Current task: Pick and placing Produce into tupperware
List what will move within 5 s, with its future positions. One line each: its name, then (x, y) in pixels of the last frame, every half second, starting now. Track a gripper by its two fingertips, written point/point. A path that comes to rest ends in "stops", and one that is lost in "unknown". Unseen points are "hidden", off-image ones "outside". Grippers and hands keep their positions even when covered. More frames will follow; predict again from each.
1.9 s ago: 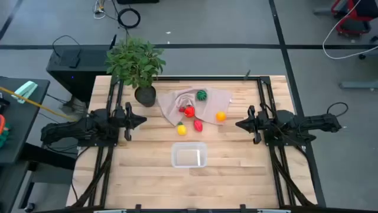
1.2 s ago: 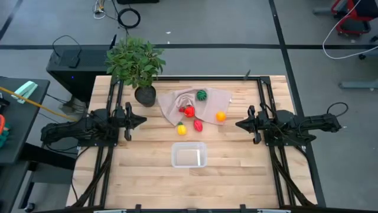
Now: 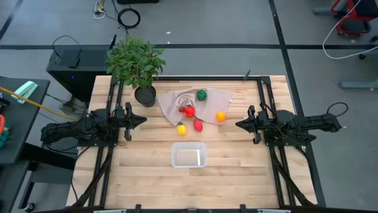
robot's left gripper: (147, 119)/(147, 120) (147, 119)/(147, 120) (147, 118)/(147, 120) (147, 119)/(147, 120) (147, 119)/(147, 120) (147, 119)/(147, 120) (147, 118)/(147, 120) (147, 119)/(147, 120) (147, 118)/(147, 119) (142, 111)/(142, 112) (110, 95)/(110, 96)
robot's right gripper: (236, 124)/(236, 123) (236, 124)/(236, 123) (236, 124)/(236, 123) (236, 124)/(236, 123) (236, 124)/(236, 123) (236, 124)/(236, 123) (236, 124)/(236, 123) (236, 124)/(236, 123) (236, 124)/(236, 123) (238, 117)/(238, 116) (259, 95)/(259, 94)

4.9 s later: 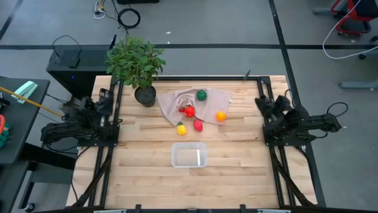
robot's left gripper: (113, 97)/(113, 98) (116, 84)/(116, 86) (139, 79)/(139, 84) (161, 98)/(160, 105) (168, 108)/(170, 115) (169, 112)/(172, 117) stops
robot's right gripper: (256, 98)/(256, 98) (267, 81)/(267, 80) (236, 81)/(236, 81) (217, 99)/(218, 93) (216, 101)/(220, 95) (204, 108)/(207, 101) (205, 103)/(207, 96) (212, 108)/(215, 101) (219, 112)/(225, 107) (218, 113)/(224, 109) (214, 116)/(223, 109)

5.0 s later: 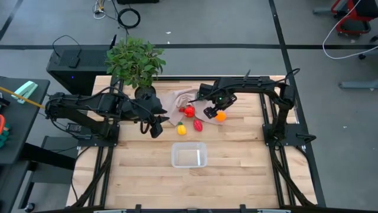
orange toy fruit: (221, 117) (220, 117) (220, 117) (219, 118) (219, 119) (218, 119) (218, 119) (218, 118) (218, 116) hidden (183, 121)
robot's left gripper: (168, 112)/(170, 118) (168, 112)/(170, 118) (168, 112)/(170, 118) (168, 112)/(170, 118) (168, 112)/(170, 118) (168, 112)/(170, 118) (168, 112)/(170, 118) (168, 112)/(170, 118) (168, 112)/(170, 118) (168, 112)/(170, 118) (158, 111)/(160, 117)
robot's right gripper: (214, 116)/(223, 109) (215, 120)/(226, 114) (211, 120)/(223, 114) (212, 120)/(222, 115) (215, 124)/(225, 120) (213, 124)/(223, 119) (211, 123)/(221, 119) (212, 123)/(220, 119) (210, 119)/(218, 116) (196, 124)/(202, 121) (182, 128)/(187, 122)

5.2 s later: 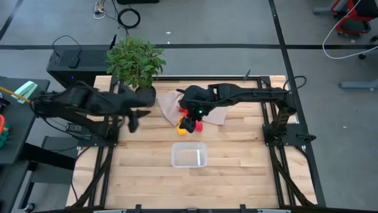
orange toy fruit: (183, 121) (179, 128) (175, 130) (184, 137) (189, 146) (194, 153) (198, 156) (198, 157) (199, 158) stops
robot's left gripper: (149, 104)/(151, 111) (131, 91)/(133, 98) stops
robot's right gripper: (180, 128)/(184, 121) (176, 136)/(179, 129) (173, 138)/(175, 130) (187, 146)/(189, 136) (190, 156)/(191, 146) (194, 161)/(196, 151) (197, 160)/(198, 150) (197, 163)/(198, 152) (196, 163)/(197, 151) (198, 161)/(199, 149) (193, 147)/(195, 136)

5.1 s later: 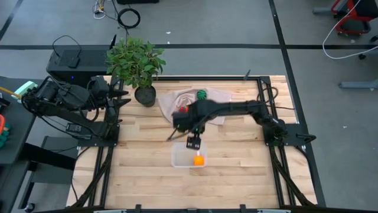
robot's left gripper: (130, 93)/(132, 100) (130, 93)/(132, 100) (140, 88)/(142, 96) (166, 89)/(169, 98) (198, 96)/(199, 105) (204, 87)/(206, 94) (225, 90)/(228, 97) (213, 97)/(217, 99) (191, 109)/(195, 111) (191, 124)/(196, 125) (185, 126)/(189, 126)
robot's right gripper: (193, 143)/(196, 131) (200, 121)/(201, 116) (213, 92)/(213, 91) (237, 77)/(237, 77) (271, 65)/(271, 65) (312, 63)/(312, 63) (311, 76)/(311, 76) (301, 85)/(301, 84) (300, 83)/(300, 83) (301, 82)/(301, 82) (298, 89)/(298, 89)

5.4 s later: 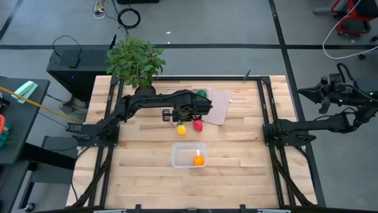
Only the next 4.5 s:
robot's left gripper: (178, 120)/(183, 120) (180, 120)/(180, 120) (169, 131)/(170, 131) (180, 129)/(183, 129) (176, 129)/(187, 129) (175, 129)/(186, 128) (177, 131)/(188, 130) (177, 129)/(187, 129) stops

